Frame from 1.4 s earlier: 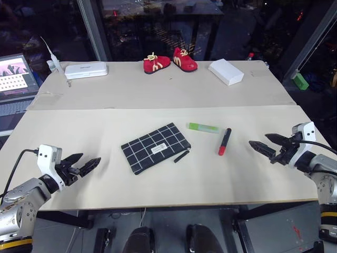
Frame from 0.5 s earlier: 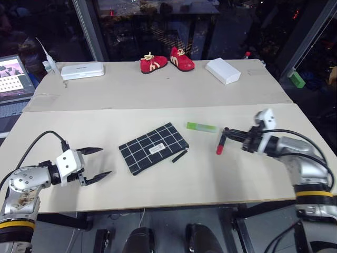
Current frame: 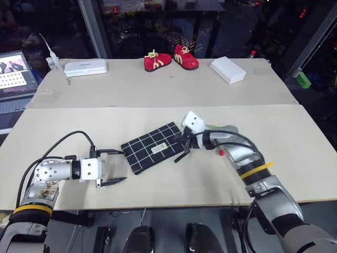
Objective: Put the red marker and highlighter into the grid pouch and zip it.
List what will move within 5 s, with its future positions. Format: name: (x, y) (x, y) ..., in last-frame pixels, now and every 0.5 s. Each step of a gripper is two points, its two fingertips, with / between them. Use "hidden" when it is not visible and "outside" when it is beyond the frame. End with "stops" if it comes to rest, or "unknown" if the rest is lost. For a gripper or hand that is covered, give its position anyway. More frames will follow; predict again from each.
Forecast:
black grid pouch: (155, 149) (156, 148) (156, 148) (156, 145) (159, 141) (159, 137) (162, 132) (164, 131) stops
left gripper: (125, 153)/(127, 178) (134, 149)/(137, 173) (142, 146)/(147, 169) (145, 154)/(148, 163) (147, 154)/(150, 158) (149, 147)/(151, 150) (151, 141)/(153, 144) (152, 139)/(154, 142) stops
right gripper: (175, 137)/(173, 140) (178, 139)/(175, 142) (180, 141)/(178, 145) (182, 142)/(180, 145) (180, 137)/(178, 144) (205, 125)/(197, 134) (210, 125)/(199, 131) (200, 128)/(190, 133) (187, 134)/(180, 138) (173, 139)/(170, 142) (174, 142)/(171, 147)

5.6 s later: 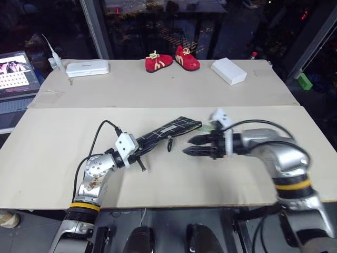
black marker with red cap: (224, 142) (224, 142) (224, 142) (225, 141) (231, 143) (235, 125) (207, 130) (201, 130) hidden hidden hidden
right gripper: (187, 141)/(182, 151) (227, 131)/(218, 136) (226, 132)/(214, 137) (224, 138)/(217, 140) (227, 140)/(221, 141) (234, 124)/(230, 125) (201, 128)/(199, 130) (194, 128)/(193, 131) (190, 124)/(188, 134) (198, 115)/(195, 133) (214, 115)/(209, 129)

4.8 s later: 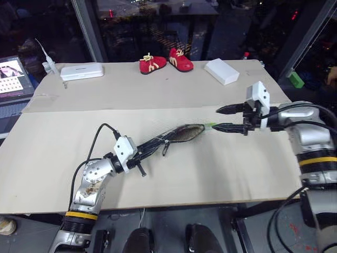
black grid pouch: (170, 137) (164, 135) (159, 134) (158, 134) (158, 134) (160, 135) (162, 135) (164, 134) (167, 133) (166, 136) (166, 137)
green highlighter: (203, 128) (206, 128) (206, 128) (206, 128) (205, 130) (208, 131) (211, 131) (208, 134) (202, 141) (200, 139) (194, 137)
left gripper: (157, 143)/(159, 147) (151, 142)/(153, 145) (145, 141)/(147, 145) (145, 141)/(147, 144) (145, 141)/(147, 144) (145, 141)/(147, 144) (147, 141)/(149, 144) (150, 141)/(152, 145) (153, 142)/(155, 145) (154, 144)/(156, 147) (154, 145)/(156, 148)
right gripper: (216, 111)/(212, 126) (210, 120)/(204, 132) (209, 122)/(201, 133) (208, 124)/(200, 134) (206, 128)/(198, 138) (212, 130)/(205, 137) (217, 130)/(211, 137) (213, 132)/(210, 142) (206, 137)/(203, 147) (204, 135)/(202, 145) (199, 132)/(198, 141)

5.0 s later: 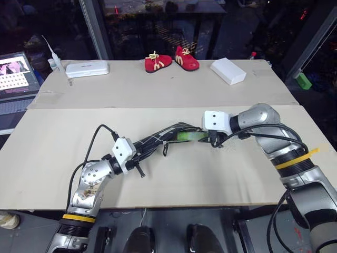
black grid pouch: (166, 137) (166, 138) (167, 135) (167, 138) (167, 136) (168, 135) (171, 133) (174, 136) (177, 140) (181, 145) (184, 150)
left gripper: (154, 145)/(156, 148) (155, 146)/(157, 149) (156, 144)/(158, 148) (156, 148)/(158, 151) (156, 145)/(158, 149) (156, 144)/(158, 147) (158, 144)/(160, 147) (160, 146)/(162, 149) (151, 147)/(156, 151) (135, 146)/(144, 152) (119, 146)/(133, 153)
right gripper: (199, 132)/(198, 141) (167, 135)/(167, 144) (189, 106)/(187, 127) (194, 148)/(187, 159) (169, 148)/(166, 154) (163, 146)/(161, 149) (195, 130)/(193, 133) (213, 129)/(208, 136) (221, 134)/(213, 144) (234, 135)/(225, 144) (247, 137)/(238, 143)

